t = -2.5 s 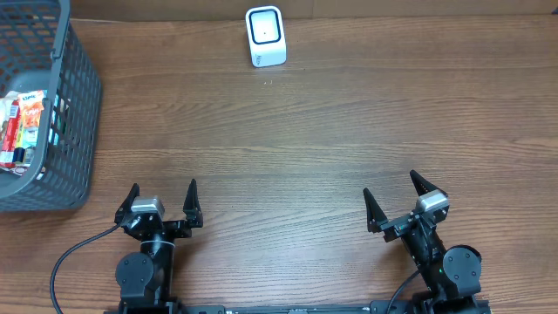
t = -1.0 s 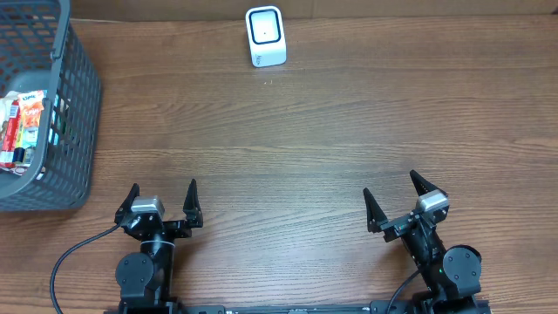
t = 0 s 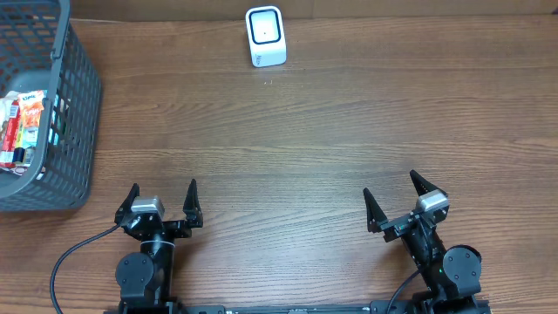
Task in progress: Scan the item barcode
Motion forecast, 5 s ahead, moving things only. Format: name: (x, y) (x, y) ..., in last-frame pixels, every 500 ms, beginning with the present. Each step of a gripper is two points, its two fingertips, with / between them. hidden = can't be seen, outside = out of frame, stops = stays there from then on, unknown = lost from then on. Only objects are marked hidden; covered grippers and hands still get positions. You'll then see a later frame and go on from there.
robot's left gripper: (142, 186)/(188, 183) (142, 186)/(188, 183) (142, 186)/(188, 183) (142, 186)/(188, 183) (138, 182)/(186, 179) (37, 201)/(130, 205) outside outside outside outside outside

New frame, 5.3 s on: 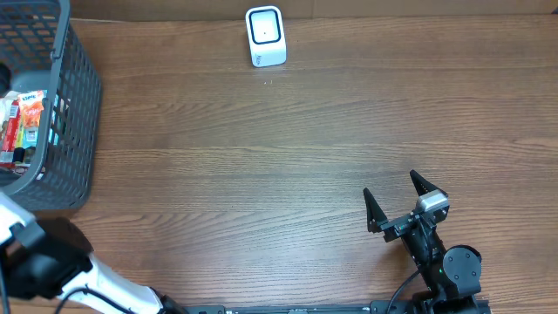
orange tissue pack: (31, 109) (31, 109) (31, 109) hidden hidden hidden hidden hidden (192, 24) hidden hidden
teal packet: (32, 125) (32, 125) (32, 125) (32, 125) (32, 125) (20, 103) (0, 68) (100, 55) (201, 42) (304, 91) (352, 129)
jar with green lid: (29, 152) (29, 152) (29, 152) hidden hidden hidden hidden hidden hidden hidden (342, 142)
robot's left gripper: outside/(1, 72) (0, 118)/(42, 98) (29, 121)/(69, 106) (39, 133)/(78, 118) (48, 133)/(67, 126) (21, 106)/(41, 98) outside (20, 33)/(48, 19) (189, 56)/(217, 51) (294, 105)/(318, 106) (332, 138)/(353, 140)

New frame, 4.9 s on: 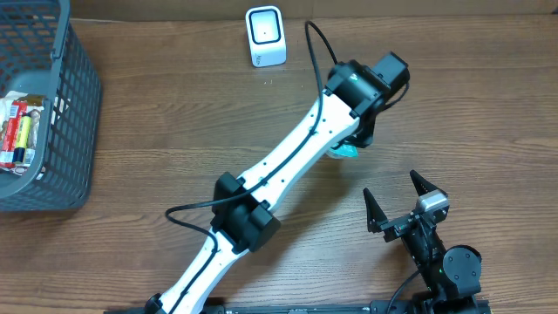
orange tissue pack: hidden hidden hidden hidden (351, 141) (351, 141) (351, 143) (351, 143) (351, 143) (338, 137) (324, 130)
teal packet: (350, 129) (356, 131) (357, 140) (351, 145) (351, 145) (351, 145) (351, 145) (351, 145) (351, 145) (338, 138) (325, 132)
jar with green lid: (340, 142) (349, 142) (348, 150) (347, 152) hidden hidden hidden hidden hidden hidden hidden
robot's left gripper: (330, 134)/(351, 138) (339, 136)/(359, 138) (341, 146)/(361, 148) (331, 148)/(366, 153) (332, 140)/(374, 148) (334, 129)/(374, 147) (341, 135)/(366, 147) (337, 138)/(364, 152) (338, 140)/(362, 151) (340, 142)/(356, 150) (325, 130)/(334, 133)

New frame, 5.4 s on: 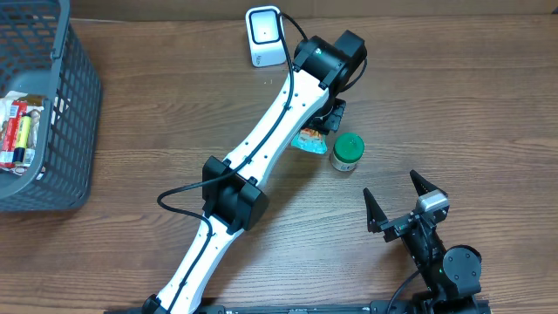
orange tissue pack: (313, 125) (305, 141) (298, 149) (287, 145) (279, 157) (285, 163) (282, 162) (277, 159) (272, 156) stops
teal packet: (315, 126) (304, 155) (298, 172) (297, 172) (299, 172) (307, 173) stops
robot's left gripper: (310, 128)/(320, 131) (297, 149)/(308, 152) (290, 158)/(302, 161) (273, 146)/(283, 149) (264, 163)/(273, 166) (283, 173)/(291, 175) (263, 162)/(281, 166) (257, 159)/(281, 165) (251, 141)/(276, 142) (255, 150)/(270, 151) (259, 152)/(266, 152)

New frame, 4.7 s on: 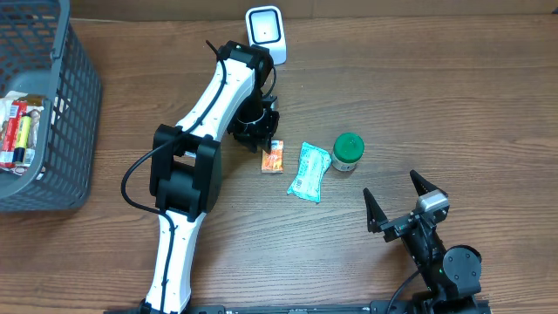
orange tissue pack: (272, 156) (272, 156) (270, 158) (267, 159) (274, 156) (291, 160) stops
robot's left gripper: (260, 152)/(266, 153) (263, 154)/(269, 155) (260, 161)/(261, 161) (257, 162)/(257, 162) (267, 160)/(267, 160) (285, 161)/(286, 161) (281, 154)/(281, 154) (281, 154)/(281, 154) (284, 159)/(285, 159) (293, 161)/(293, 161) (288, 159)/(288, 159)

